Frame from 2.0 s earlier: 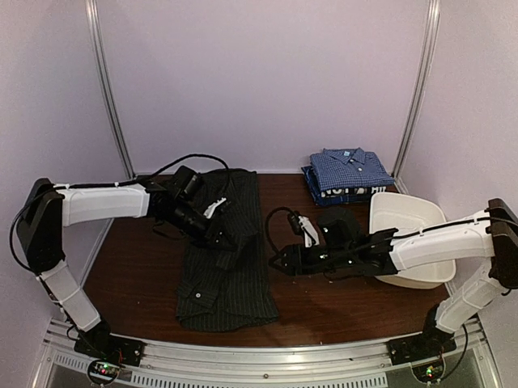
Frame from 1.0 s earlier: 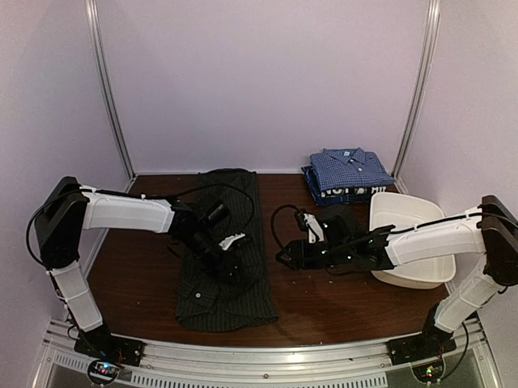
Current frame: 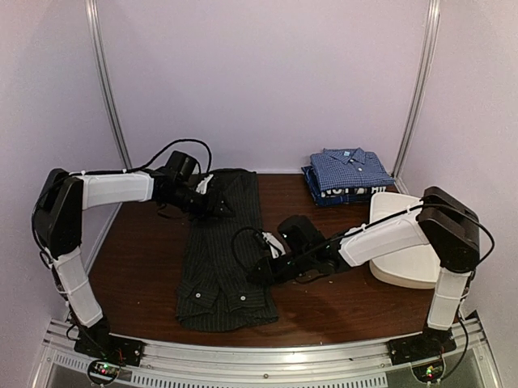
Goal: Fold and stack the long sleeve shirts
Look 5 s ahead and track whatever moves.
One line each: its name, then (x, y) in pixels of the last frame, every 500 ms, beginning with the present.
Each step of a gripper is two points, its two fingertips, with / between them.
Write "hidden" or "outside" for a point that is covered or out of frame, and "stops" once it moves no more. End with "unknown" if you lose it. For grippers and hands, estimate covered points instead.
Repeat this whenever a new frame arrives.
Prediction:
left gripper: (231, 217)/(236, 213) (229, 206)/(232, 203) (230, 193)/(233, 190) (234, 180)/(238, 177) (237, 176)/(240, 172) (240, 176)/(244, 171) (239, 166)/(243, 162) (213, 173)/(217, 169) (203, 183)/(206, 179) (198, 182)/(202, 178) (193, 179)/(198, 174)
right gripper: (248, 281)/(247, 278) (251, 289)/(249, 286) (252, 293)/(250, 289) (252, 293)/(250, 289) (252, 293)/(250, 289) (252, 293)/(250, 289) (252, 293)/(251, 289) (252, 293)/(250, 289) (251, 292)/(249, 289) (253, 291)/(251, 287) (256, 289)/(255, 286)

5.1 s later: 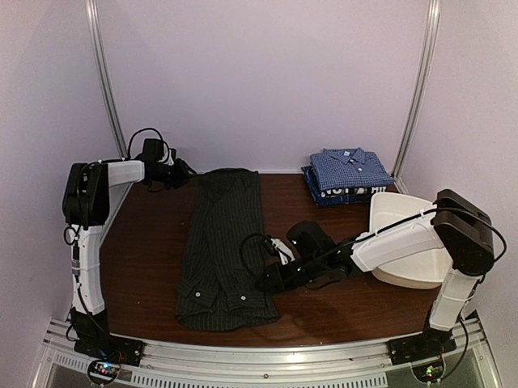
left gripper: (192, 178)/(197, 173) (187, 221)/(193, 216) (199, 271)/(204, 267) (211, 296)/(216, 293) (212, 301)/(216, 299) (212, 304)/(217, 301) (212, 300)/(217, 298) (221, 306)/(226, 303) stops

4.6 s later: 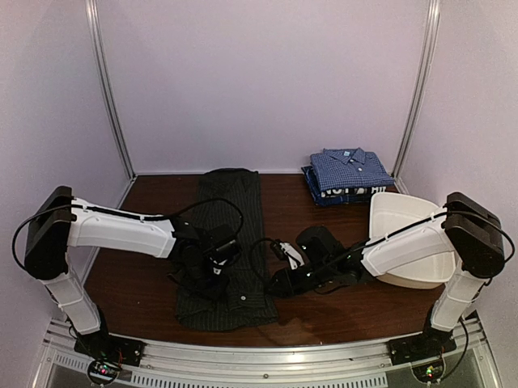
left gripper: (219, 302)/(224, 299) (221, 304)/(227, 302) (222, 306)/(228, 304) (195, 294)/(201, 292) (182, 300)/(187, 298) (183, 302)/(189, 299) (182, 301)/(188, 298) (182, 301)/(188, 298) (188, 305)/(193, 302) (193, 307)/(195, 304) (194, 308)/(196, 305)
right gripper: (265, 293)/(264, 289) (266, 294)/(264, 290) (266, 296)/(264, 292) (266, 303)/(265, 298) (271, 314)/(269, 310) (273, 326)/(271, 322) (270, 326)/(268, 321) (269, 312)/(267, 306) stops

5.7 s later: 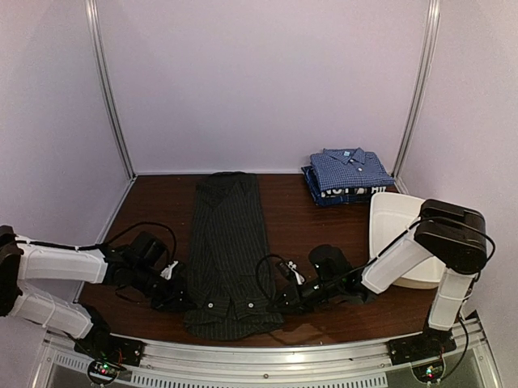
dark pinstriped shirt: (230, 261) (229, 246) (228, 230) (227, 221) stops
left gripper: (195, 309)/(197, 306) (194, 280)/(196, 277) (192, 249)/(194, 246) (193, 232)/(194, 229) (193, 230)/(194, 227) (192, 231)/(196, 221) (188, 227)/(197, 208) (178, 223)/(189, 211) (184, 257)/(191, 249) (203, 249)/(207, 244) (204, 211)/(208, 207)
right gripper: (268, 310)/(267, 307) (263, 280)/(262, 277) (257, 249)/(257, 246) (253, 229)/(253, 226) (252, 226)/(252, 223) (255, 228)/(250, 219) (260, 227)/(250, 209) (263, 218)/(255, 209) (254, 224)/(251, 214) (263, 207)/(259, 195) (292, 198)/(288, 183)

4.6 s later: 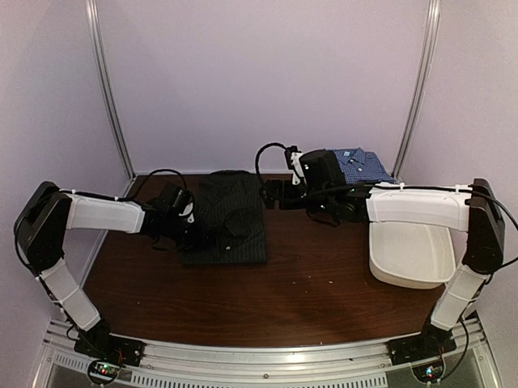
dark pinstriped shirt: (227, 219) (227, 219) (227, 219) (227, 219) (227, 219) (227, 219) (230, 226) (236, 247) (237, 254) stops
left gripper: (206, 247)/(210, 243) (203, 206)/(207, 202) (198, 211)/(204, 204) (187, 239)/(194, 232) (180, 259)/(187, 252) (182, 263)/(187, 258) (188, 271)/(191, 268) (191, 296)/(193, 293) (185, 274)/(192, 269) (186, 257)/(193, 253) (196, 253)/(203, 249)
right gripper: (265, 205)/(260, 192) (297, 196)/(293, 181) (287, 202)/(278, 187) (266, 228)/(259, 217) (255, 250)/(251, 243) (262, 260)/(260, 255) (269, 268)/(267, 265) (282, 294)/(281, 291) (287, 283)/(283, 277) (270, 253)/(265, 246) (269, 251)/(265, 244)

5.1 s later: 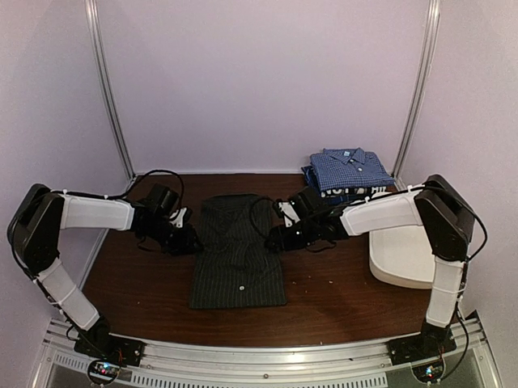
left gripper: (197, 253)/(205, 248) (202, 254)/(206, 250) (199, 252)/(203, 248) (192, 250)/(198, 246) (201, 242)/(208, 238) (204, 256)/(210, 253) (203, 257)/(208, 254) (202, 255)/(207, 252) (202, 254)/(207, 251) (194, 249)/(201, 246) (187, 242)/(194, 239)
right gripper: (269, 251)/(265, 244) (266, 250)/(263, 246) (270, 246)/(267, 242) (271, 246)/(268, 242) (257, 247)/(252, 240) (247, 253)/(241, 245) (243, 251)/(238, 241) (255, 239)/(249, 231) (264, 253)/(260, 246) (265, 258)/(261, 252) (267, 253)/(262, 246)

